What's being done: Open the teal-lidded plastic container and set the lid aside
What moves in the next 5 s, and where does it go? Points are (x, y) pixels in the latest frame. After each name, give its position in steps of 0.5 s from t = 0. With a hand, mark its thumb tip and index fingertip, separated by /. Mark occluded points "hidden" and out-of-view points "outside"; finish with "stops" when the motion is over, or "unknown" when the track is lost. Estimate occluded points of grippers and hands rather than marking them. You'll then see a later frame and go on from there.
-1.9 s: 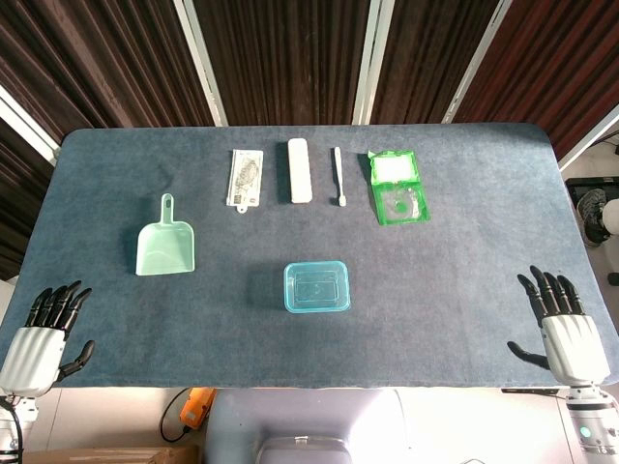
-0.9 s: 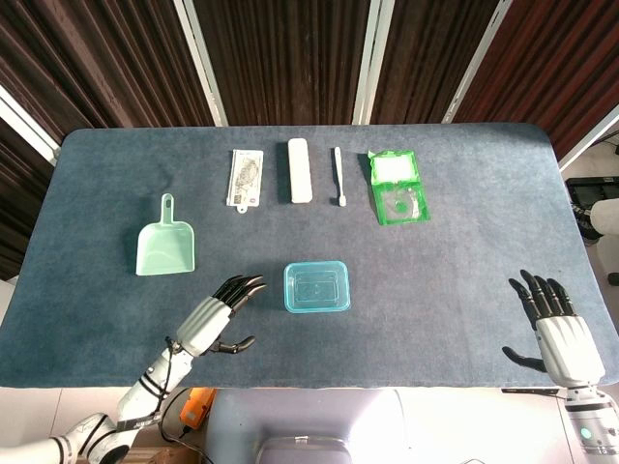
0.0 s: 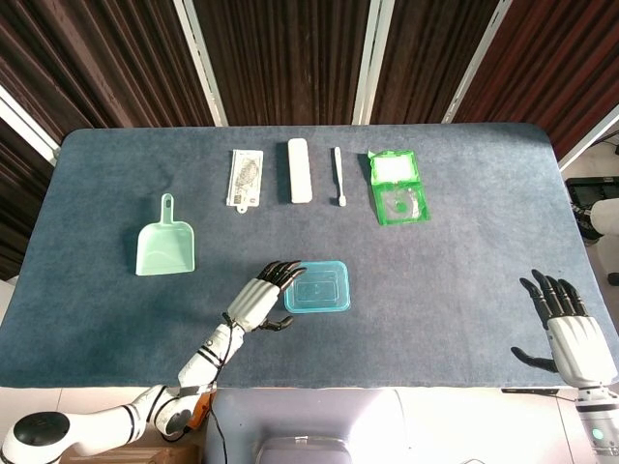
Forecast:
teal plastic lid: (316, 286) (318, 285) (319, 282) (326, 298) (331, 309) stops
clear plastic container: (316, 287) (318, 285) (319, 283) (326, 298) (331, 309) (331, 312) stops
left robot hand: (292, 318)/(307, 269) (302, 313)/(315, 263) (305, 310)/(315, 259) (310, 325)/(322, 281) (314, 336)/(326, 297) (314, 339)/(326, 302) (313, 341)/(325, 304) (312, 342)/(325, 305) (311, 341)/(323, 305) (311, 343)/(323, 307) (311, 344)/(324, 311)
right robot hand: (512, 348)/(520, 278) (515, 348)/(525, 278) (516, 349)/(527, 278) (498, 348)/(501, 280) (445, 348)/(431, 289) (386, 346)/(367, 310) (366, 347)/(353, 322) (358, 346)/(347, 325) (353, 344)/(345, 325) (354, 342)/(346, 323) (352, 336)/(343, 316)

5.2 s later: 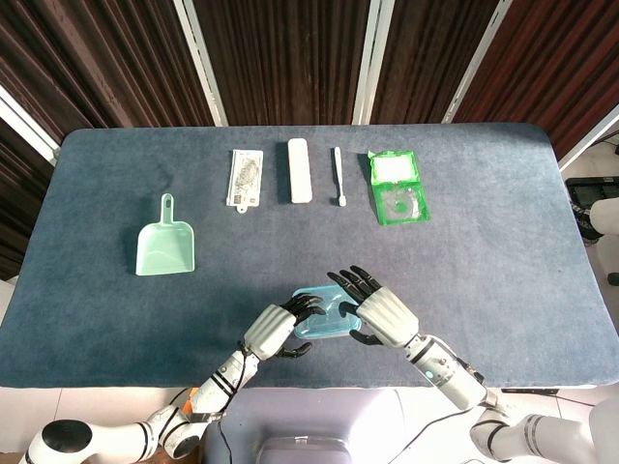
teal plastic lid: (327, 310) (325, 308) (324, 308) (323, 305) (321, 302) (319, 301) (323, 296) (346, 273) (381, 263) (406, 269) (408, 296)
left robot hand: (310, 345)/(325, 312) (309, 345)/(324, 314) (309, 345)/(323, 314) (309, 344)/(323, 314) (307, 343)/(321, 314) (305, 343)/(320, 314) (300, 331)/(313, 285) (270, 310)/(279, 261) (239, 305)/(245, 256) (213, 305)/(218, 256) (199, 306)/(201, 256)
right robot hand: (351, 333)/(342, 313) (350, 327)/(342, 309) (350, 323)/(343, 308) (349, 319)/(343, 304) (349, 312)/(342, 296) (345, 310)/(336, 298) (347, 304)/(340, 295) (367, 281)/(363, 271) (399, 270)/(396, 261) (422, 275)/(416, 265) (442, 323)/(413, 278)

